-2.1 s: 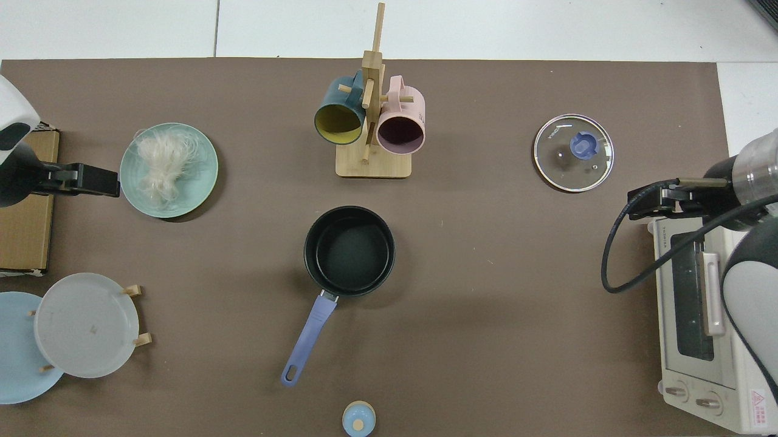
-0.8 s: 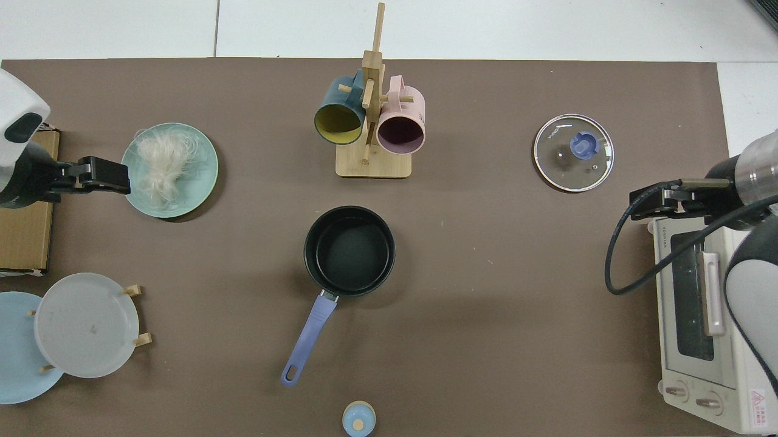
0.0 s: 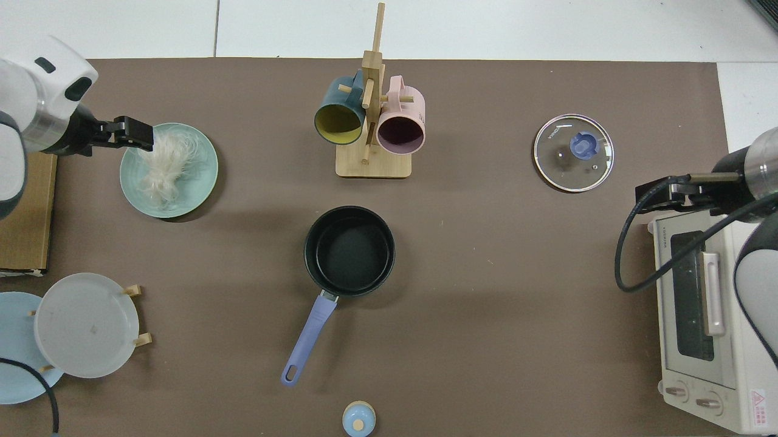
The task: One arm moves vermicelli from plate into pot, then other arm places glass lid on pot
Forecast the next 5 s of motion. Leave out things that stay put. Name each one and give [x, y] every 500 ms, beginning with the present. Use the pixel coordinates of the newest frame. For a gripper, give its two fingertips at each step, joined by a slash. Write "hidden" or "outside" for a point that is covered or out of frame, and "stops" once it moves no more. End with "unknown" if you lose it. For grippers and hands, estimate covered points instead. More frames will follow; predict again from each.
white vermicelli bundle: [163, 165] [163, 165] [163, 165] [163, 165] [162, 168] [153, 166] [225, 191] [332, 242] [340, 246] [348, 250] [348, 250]
glass lid with blue knob: [573, 153] [573, 153] [573, 153] [573, 153] [573, 153] [573, 153] [573, 153] [573, 153] [573, 153] [578, 137] [605, 168]
robot's left gripper: [163, 139]/[111, 142] [184, 145]/[139, 145] [191, 158]/[148, 159] [193, 163]/[151, 164] [183, 165]/[161, 165] [184, 161]/[159, 160] [255, 192]/[230, 192] [343, 229]/[319, 231] [358, 244]/[337, 246] [367, 244]/[335, 248] [269, 189]/[217, 192]
robot's right gripper: [715, 189]/[648, 185] [668, 131]/[611, 127] [638, 116]/[589, 112] [630, 147]/[585, 146] [610, 153]/[567, 152] [606, 151]/[565, 151] [607, 146]/[566, 145] [599, 146]/[570, 146] [601, 138]/[571, 139] [617, 141]/[584, 143] [656, 170]/[617, 172]

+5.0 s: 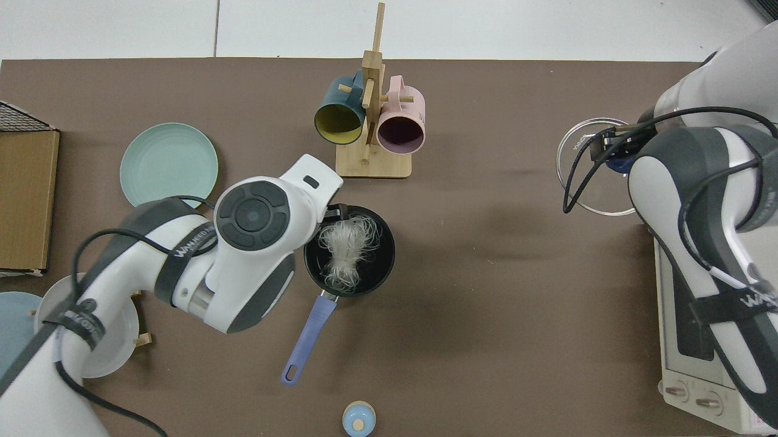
glass lid with blue knob: [605, 168] [570, 192] [449, 238] hidden hidden hidden hidden hidden hidden [351, 251] [351, 251]
robot's left gripper: [272, 189]/[219, 192] [159, 178]/[98, 174] [161, 185]/[98, 177] [150, 185]/[86, 179] [149, 183]/[86, 179] [147, 191]/[85, 184] [137, 210]/[73, 202] [136, 208]/[72, 201] [134, 208]/[70, 201] [134, 210]/[71, 203] [137, 214]/[74, 206]
robot's right gripper: [656, 170]/[617, 172] [589, 186]/[549, 184] [467, 236]/[427, 232] [390, 253]/[355, 251] [365, 243]/[332, 241] [370, 247]/[337, 246] [370, 247]/[337, 246] [378, 238]/[329, 233] [447, 203]/[389, 197] [634, 189]/[562, 184] [677, 216]/[610, 210]

